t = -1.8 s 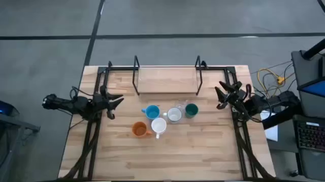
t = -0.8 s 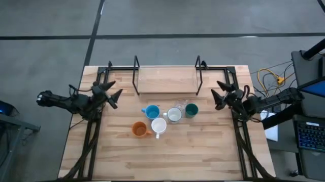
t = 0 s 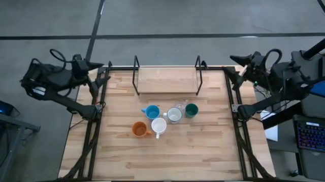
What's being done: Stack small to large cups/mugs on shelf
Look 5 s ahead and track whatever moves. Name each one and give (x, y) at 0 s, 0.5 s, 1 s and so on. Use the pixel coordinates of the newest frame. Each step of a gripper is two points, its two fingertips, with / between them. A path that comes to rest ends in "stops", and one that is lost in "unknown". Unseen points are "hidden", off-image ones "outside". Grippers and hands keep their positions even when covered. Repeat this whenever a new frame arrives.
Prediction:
robot's left gripper: (112, 67)/(119, 79) (122, 67)/(129, 81) (123, 68)/(130, 81) (126, 75)/(131, 89) (126, 76)/(130, 89) (125, 76)/(130, 89) (126, 78)/(130, 91) (127, 79)/(131, 92) stops
robot's right gripper: (220, 67)/(228, 57) (203, 77)/(211, 66) (191, 85)/(196, 75) (189, 98)/(192, 88) (183, 100)/(186, 90) (183, 98)/(186, 89) (183, 98)/(187, 89) (183, 101)/(187, 92) (182, 104)/(185, 95) stops

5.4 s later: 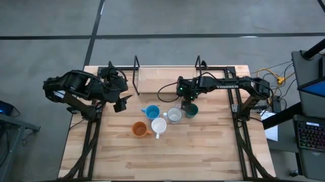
clear glass mug: (181, 106) (180, 107) (180, 107) (180, 107) (181, 107) (182, 106) (183, 105) (185, 94) (186, 81) (187, 78) (187, 75)
robot's left gripper: (128, 81)/(132, 94) (128, 81)/(132, 94) (127, 81)/(132, 94) (128, 81)/(132, 95) (128, 84)/(132, 97) (128, 84)/(132, 97) (128, 84)/(132, 97) (128, 84)/(132, 97) (127, 85)/(131, 98) (119, 77)/(125, 88) (111, 78)/(118, 88)
robot's right gripper: (182, 104)/(183, 99) (182, 103)/(182, 103) (182, 103)/(182, 101) (181, 105)/(182, 98) (181, 106)/(183, 99) (181, 106)/(181, 105) (181, 103)/(181, 103) (183, 91)/(183, 91) (186, 76)/(186, 76) (184, 76)/(184, 76) (189, 66)/(189, 66)

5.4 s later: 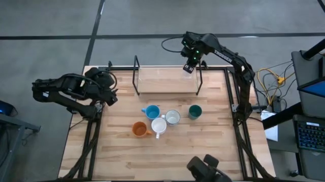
robot's right gripper: (190, 66)/(190, 66) (188, 65)/(188, 65) (188, 66)/(188, 66) (189, 64)/(189, 64) (188, 63)/(188, 63) (189, 64)/(189, 64) (188, 64)/(189, 63) (187, 64)/(189, 61) (183, 52)/(186, 49) (178, 75)/(178, 70) (193, 103)/(193, 98)

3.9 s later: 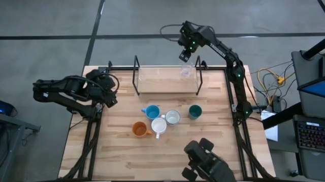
robot's left gripper: (110, 80)/(117, 90) (108, 80)/(115, 89) (105, 78)/(113, 88) (108, 82)/(116, 91) (128, 89)/(133, 100) (130, 87)/(135, 99) (129, 90)/(131, 102) (128, 84)/(131, 97) (133, 86)/(135, 98) stops
robot's right gripper: (184, 55)/(186, 51) (176, 67)/(177, 62) (189, 100)/(189, 95) (197, 121)/(197, 115) (196, 121)/(196, 114) (197, 122)/(197, 116) stops

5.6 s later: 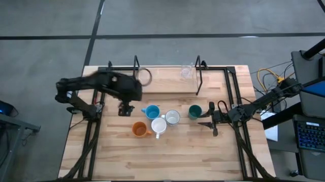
robot's left gripper: (136, 93)/(134, 105) (146, 99)/(143, 110) (153, 103)/(151, 115) (157, 122)/(151, 132) (158, 124)/(152, 133) (158, 125)/(154, 131) (158, 127)/(153, 134) stops

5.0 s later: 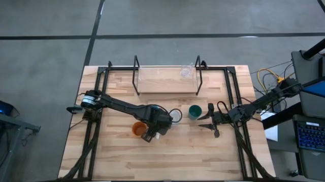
plain white mug: (159, 126) (159, 126) (157, 127) (160, 106) (164, 78) (168, 63) (172, 56) (167, 58) (162, 61) (158, 64) (156, 65)
robot's left gripper: (159, 127)/(156, 132) (157, 131)/(157, 131) (154, 133)/(154, 133) (158, 118)/(158, 118) (159, 82)/(159, 82) (165, 69)/(165, 69) (170, 62)/(170, 62) (163, 63)/(163, 63) (160, 67)/(160, 67) (156, 69)/(156, 69) (153, 70)/(153, 70)

